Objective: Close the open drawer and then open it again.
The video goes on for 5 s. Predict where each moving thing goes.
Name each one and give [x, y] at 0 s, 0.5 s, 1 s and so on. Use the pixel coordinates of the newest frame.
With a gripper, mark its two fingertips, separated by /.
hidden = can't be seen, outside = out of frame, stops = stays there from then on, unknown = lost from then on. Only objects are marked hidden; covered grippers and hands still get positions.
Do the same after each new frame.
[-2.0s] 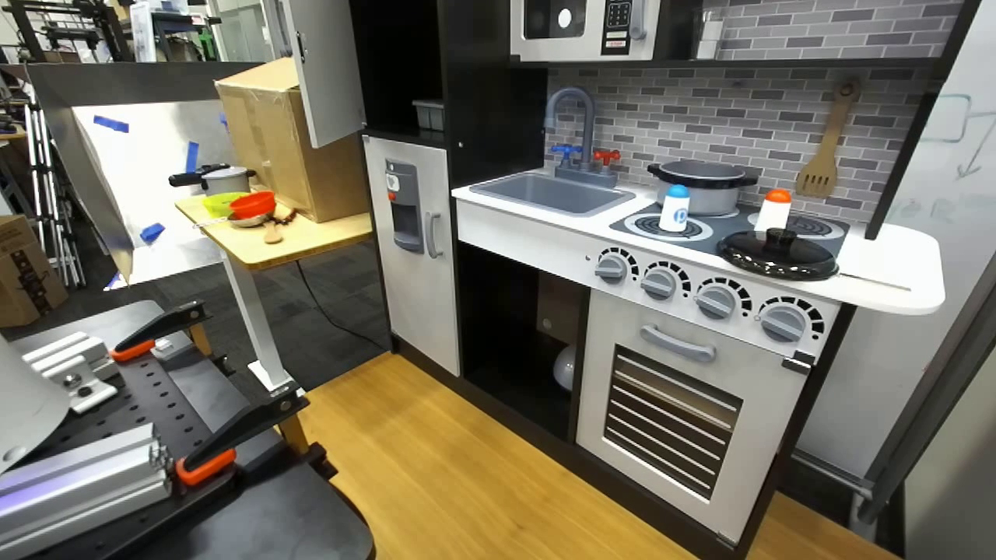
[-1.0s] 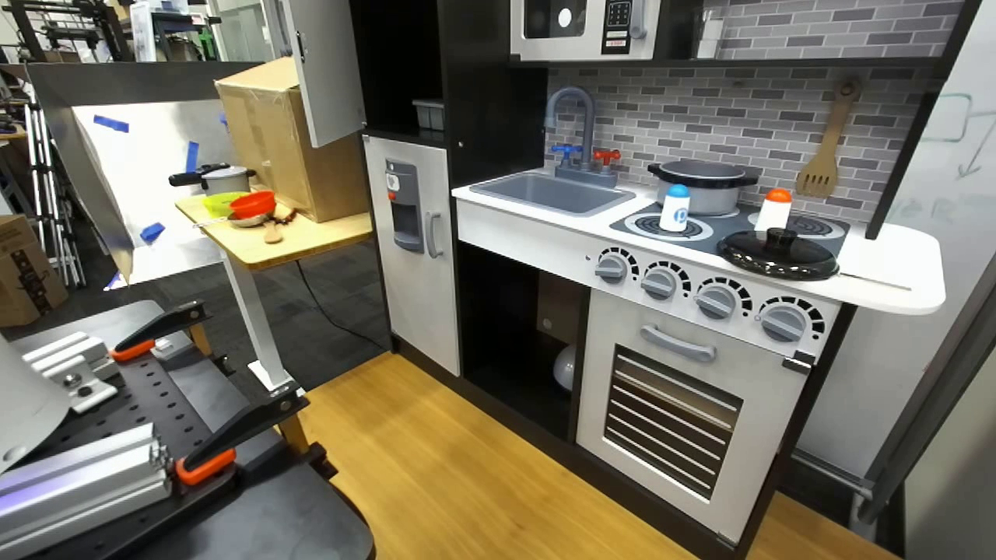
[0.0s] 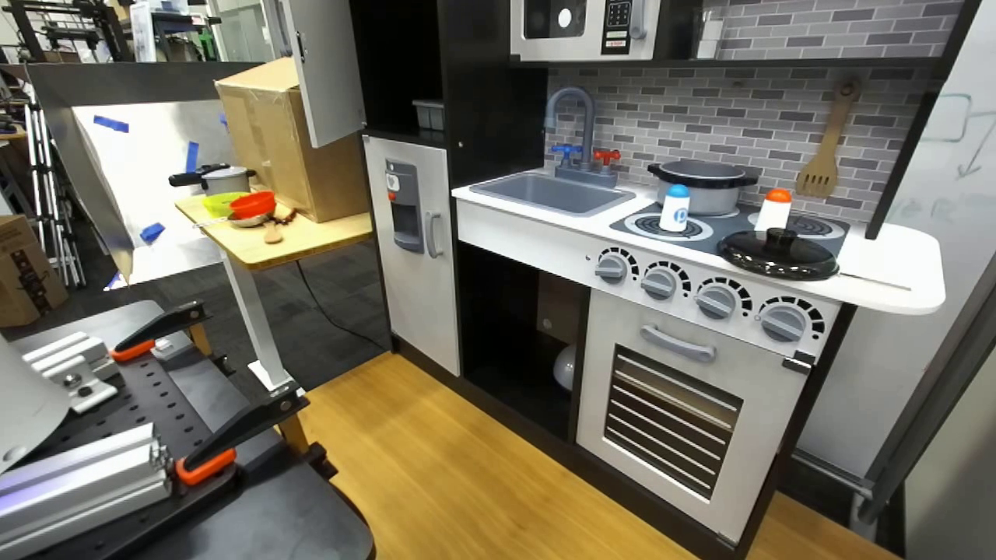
black robot gripper: outside outside outside outside [229, 9]/[274, 11] [231, 17]/[276, 18] [234, 20]/[277, 22] [237, 16]/[277, 18] [247, 23]/[274, 24] [255, 31]/[268, 30] [269, 31]/[279, 29]

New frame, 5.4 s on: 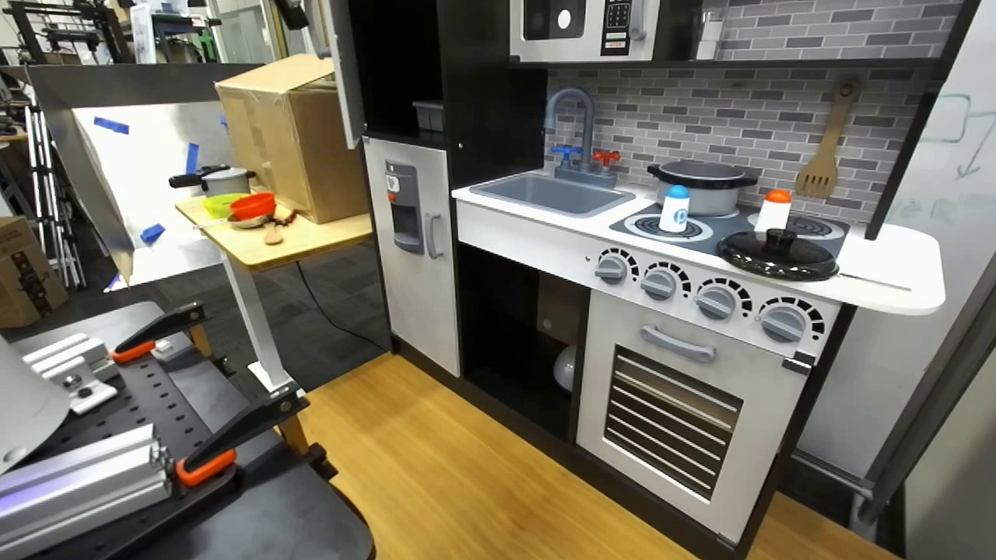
grey toy fridge door with notes panel: [344, 56] [359, 56] stops
black robot gripper: [294, 28]/[303, 25] outside outside outside outside outside outside outside [305, 11]/[342, 5] stops

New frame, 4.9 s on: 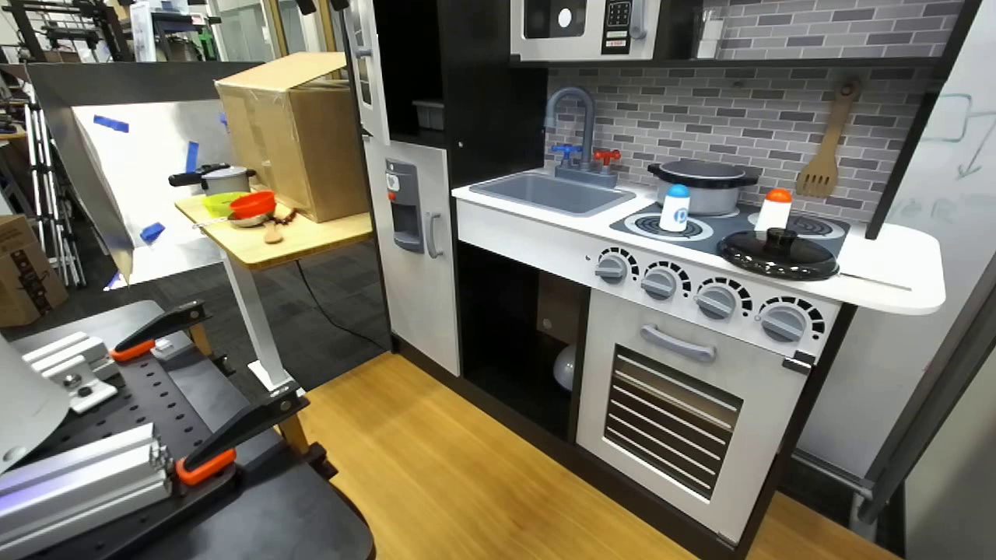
grey toy fridge door with notes panel: [364, 56] [366, 56] [374, 55] [380, 54] [387, 53] [391, 53] stops
black robot gripper: [308, 14]/[342, 9] [324, 24]/[344, 22] [343, 30]/[362, 29] [363, 30]/[377, 27] [378, 16]/[388, 13] [388, 8]/[396, 5] outside outside outside outside outside

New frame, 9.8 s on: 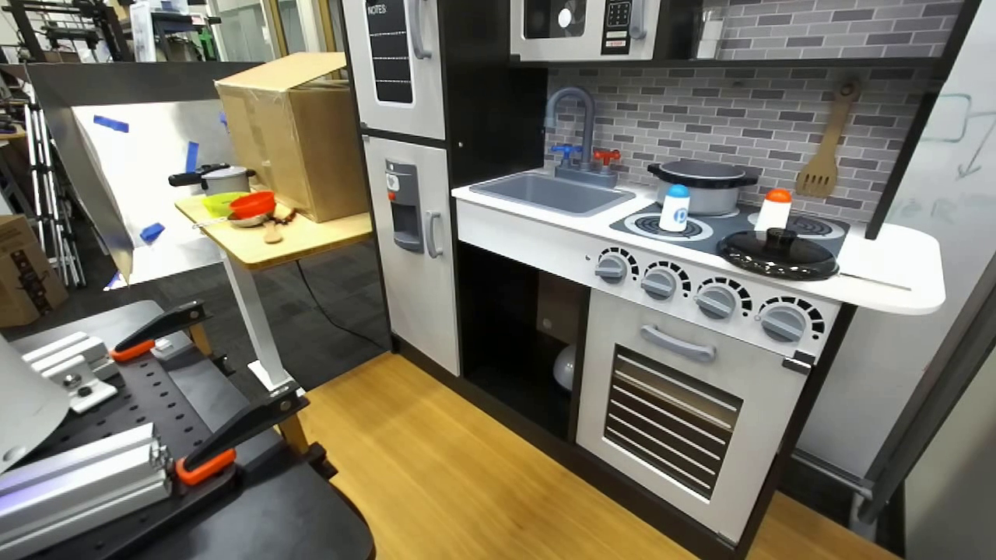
black robot gripper: outside outside outside outside outside [393, 21]/[437, 8] [392, 24]/[435, 11] [389, 29]/[433, 15] [392, 30]/[434, 16] [401, 38]/[427, 30] [406, 42]/[425, 35]

